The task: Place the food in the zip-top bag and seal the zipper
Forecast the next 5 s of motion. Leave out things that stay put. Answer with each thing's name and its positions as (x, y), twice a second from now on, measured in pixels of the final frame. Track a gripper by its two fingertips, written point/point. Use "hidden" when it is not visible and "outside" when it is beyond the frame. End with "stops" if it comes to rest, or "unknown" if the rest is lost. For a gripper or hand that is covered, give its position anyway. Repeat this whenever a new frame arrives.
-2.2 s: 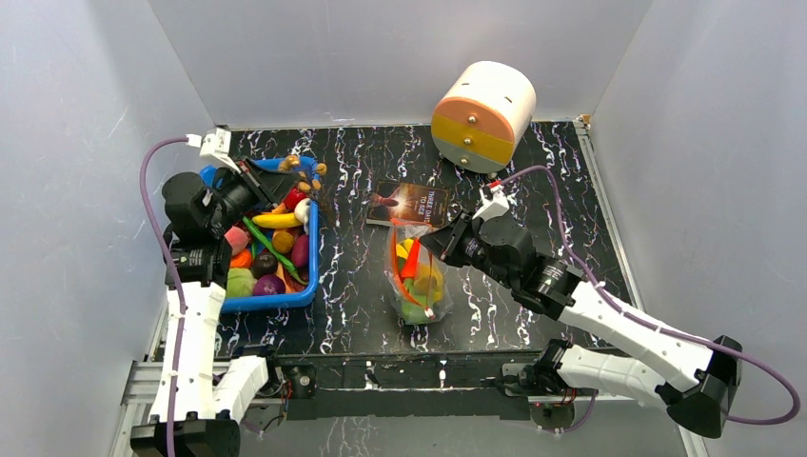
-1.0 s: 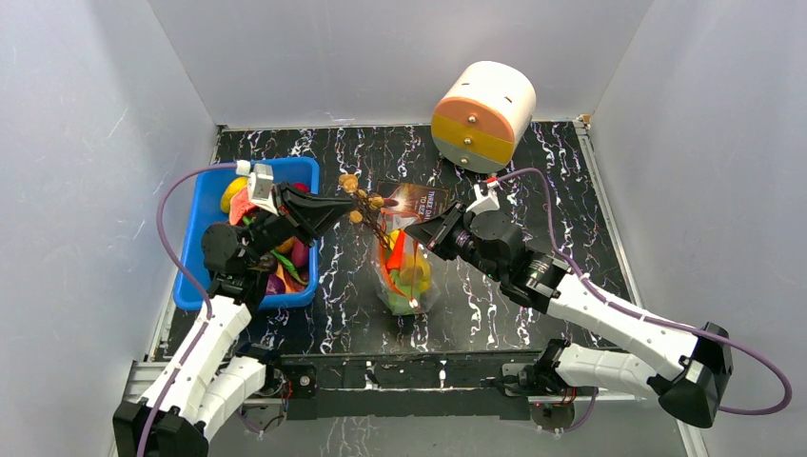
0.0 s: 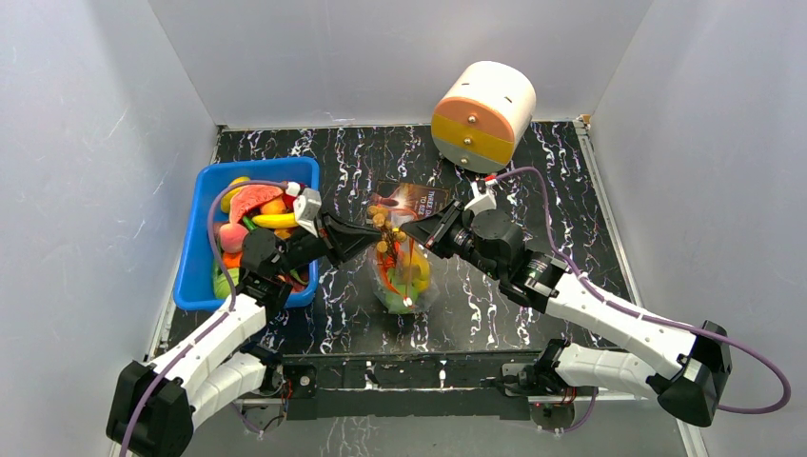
tan longan bunch on twigs: (388, 235) (386, 245) (389, 258) (390, 261) (390, 262) (390, 266) (389, 270) (386, 269) (384, 266) (404, 256) (424, 248)
robot's left gripper: (382, 235)/(382, 235) (387, 244)/(387, 244) (400, 258)/(400, 258) (381, 215)/(393, 227) (364, 234)/(380, 242) (386, 255)/(387, 255) (397, 252)/(397, 252) (392, 245)/(400, 247) (365, 233)/(381, 239) (363, 243)/(365, 244) (385, 243)/(385, 243)
robot's right gripper: (403, 226)/(403, 226) (399, 223)/(399, 223) (391, 229)/(391, 229) (399, 229)/(399, 229) (402, 228)/(402, 228) (403, 228)/(403, 228) (395, 235)/(395, 235) (391, 242)/(391, 242) (393, 239)/(393, 239) (393, 239)/(393, 239) (414, 233)/(414, 233)

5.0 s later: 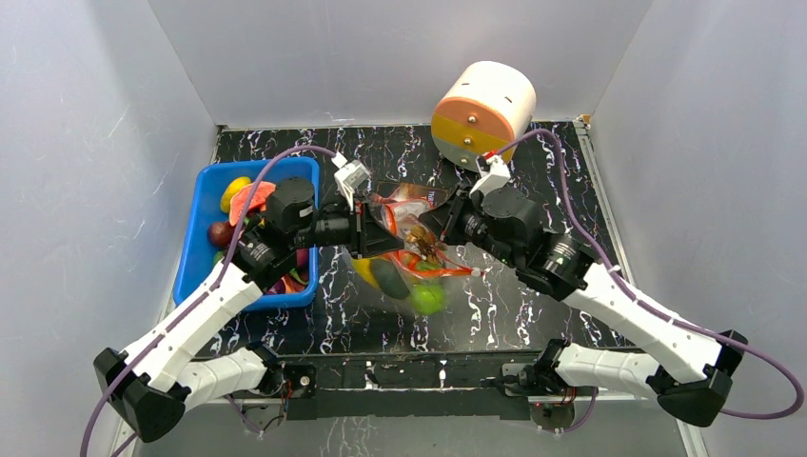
clear zip-top bag with orange zipper: (409, 256) (419, 263) (429, 274) stops
tan longan bunch on twigs: (424, 247) (422, 265) (417, 271) (417, 276) stops
robot's left gripper: (404, 245)/(404, 245) (403, 246)/(410, 250) (369, 229)/(394, 236) (315, 218)/(350, 218) (280, 231)/(304, 220) (272, 240)/(293, 230) (272, 246)/(291, 236) (277, 246)/(289, 239) (276, 247)/(288, 240) (272, 235)/(285, 229) (286, 215)/(299, 212)
robot's right gripper: (420, 217)/(420, 217) (429, 234)/(429, 234) (430, 240)/(430, 240) (432, 243)/(432, 243) (433, 244)/(433, 244) (432, 245)/(432, 245) (432, 245)/(432, 245) (431, 246)/(431, 246) (433, 244)/(433, 244) (432, 244)/(432, 244) (426, 245)/(426, 245)

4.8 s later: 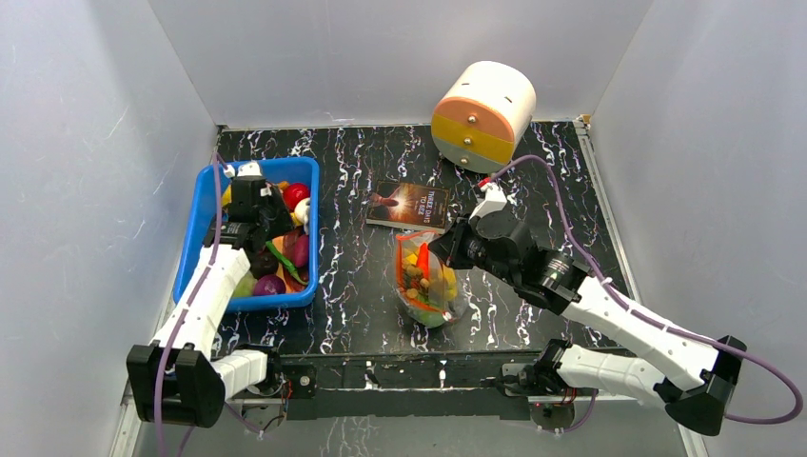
round orange-brown toy food: hidden (310, 211) (346, 221) (383, 233) (404, 244) (409, 248) (412, 252) (419, 252) stops
robot's left gripper: (275, 227)/(288, 222) (300, 214)/(312, 212) (330, 214)/(339, 215) (377, 235)/(385, 238) (397, 248)/(406, 252) (400, 250)/(411, 254) (395, 245)/(417, 251) (365, 233)/(392, 239) (309, 230)/(347, 232) (260, 236)/(298, 225) (249, 266)/(281, 249)

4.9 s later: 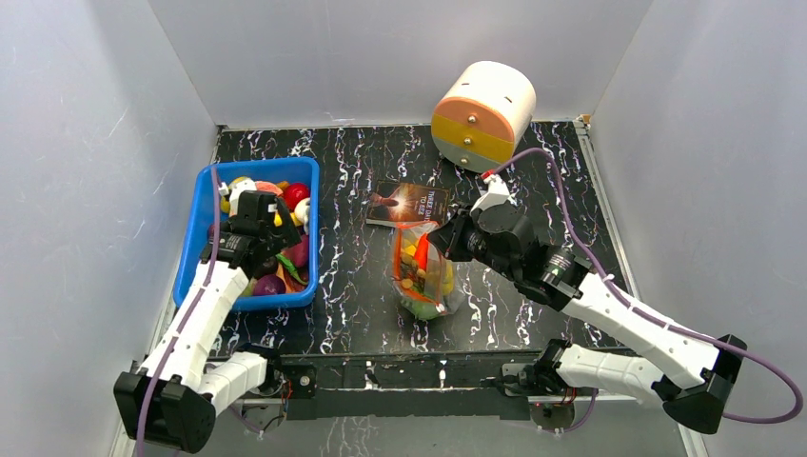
dark purple mangosteen: (265, 264) (265, 264) (265, 264) (264, 264) (264, 262) (275, 243) (300, 225) (343, 226) (394, 251) (411, 264) (409, 262)
robot's left gripper: (253, 253)/(288, 237) (249, 273)/(280, 255) (251, 272)/(279, 255) (254, 273)/(278, 258) (255, 273)/(274, 260) (251, 262)/(271, 249) (269, 239)/(289, 228) (306, 219)/(322, 212) (361, 237)/(372, 237) (402, 264)/(415, 267) (400, 255)/(418, 258)
robot's right gripper: (429, 236)/(429, 236) (430, 235)/(430, 235) (430, 235)/(430, 235) (430, 235)/(430, 235) (430, 235)/(430, 235) (431, 239)/(431, 239) (427, 239)/(427, 239) (418, 240)/(418, 240) (415, 241)/(415, 241) stops

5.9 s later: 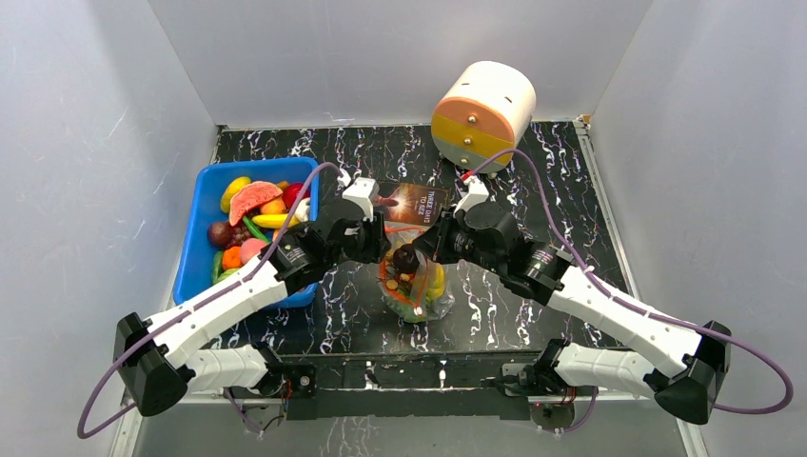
clear zip-top bag with orange zipper: (416, 273) (419, 271) (418, 270) (414, 267) (406, 264) (395, 262) (404, 272) (406, 278) (405, 280) (405, 284) (406, 289)
tan longan bunch on twigs: (401, 276) (407, 272) (425, 266) (420, 263) (412, 255) (395, 243) (399, 259) (399, 269) hidden hidden (391, 283)
dark purple mangosteen: (406, 259) (413, 258) (420, 253) (416, 251) (408, 247) (397, 243) (395, 253) (396, 256) (396, 259) hidden hidden
robot's left gripper: (381, 243)/(389, 244) (392, 245)/(392, 245) (393, 240)/(393, 240) (388, 236)/(388, 236) (383, 231)/(383, 231) (357, 228)/(357, 228) (350, 233)/(363, 235) (395, 255)/(401, 279) (407, 252)/(406, 286) (419, 254)/(414, 283) (418, 266)/(418, 266)
robot's right gripper: (413, 243)/(413, 243) (420, 238)/(420, 238) (429, 244)/(439, 240) (448, 273)/(459, 264) (436, 291)/(447, 280) (444, 265)/(445, 265) (439, 266)/(439, 265) (428, 273)/(428, 272) (422, 280)/(422, 279) (419, 281)/(420, 281) (426, 279)/(429, 272)

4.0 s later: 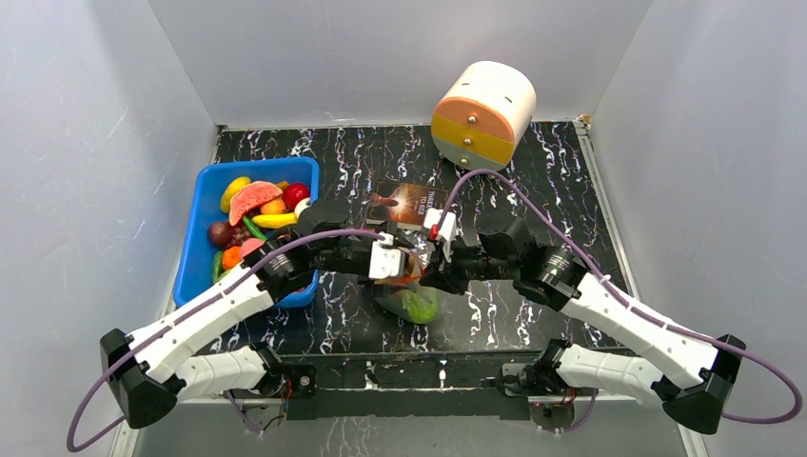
clear zip-top bag with orange zipper: (405, 280) (405, 284) (406, 289) (408, 287) (408, 289) (399, 297) (399, 298) (400, 298) (402, 300) stops
tan longan bunch on twigs: hidden hidden (391, 283) (392, 281) (390, 284) (383, 299) (383, 299) (383, 299) (385, 302) stops
robot's left gripper: (415, 252)/(411, 286) (419, 268)/(419, 268) (414, 266)/(414, 266) (416, 263)/(416, 263) (413, 255)/(414, 266) (427, 261)/(425, 280) (429, 267)/(427, 282) (430, 273)/(430, 277) stops
robot's right gripper: (419, 280)/(419, 279) (423, 281)/(423, 280) (432, 273)/(438, 261) (425, 275)/(430, 263) (427, 268)/(427, 268) (418, 280)/(418, 280) (417, 281)/(417, 281) (417, 280)/(417, 280) (424, 277)/(424, 277) (425, 278)/(425, 278) (417, 274)/(417, 274)

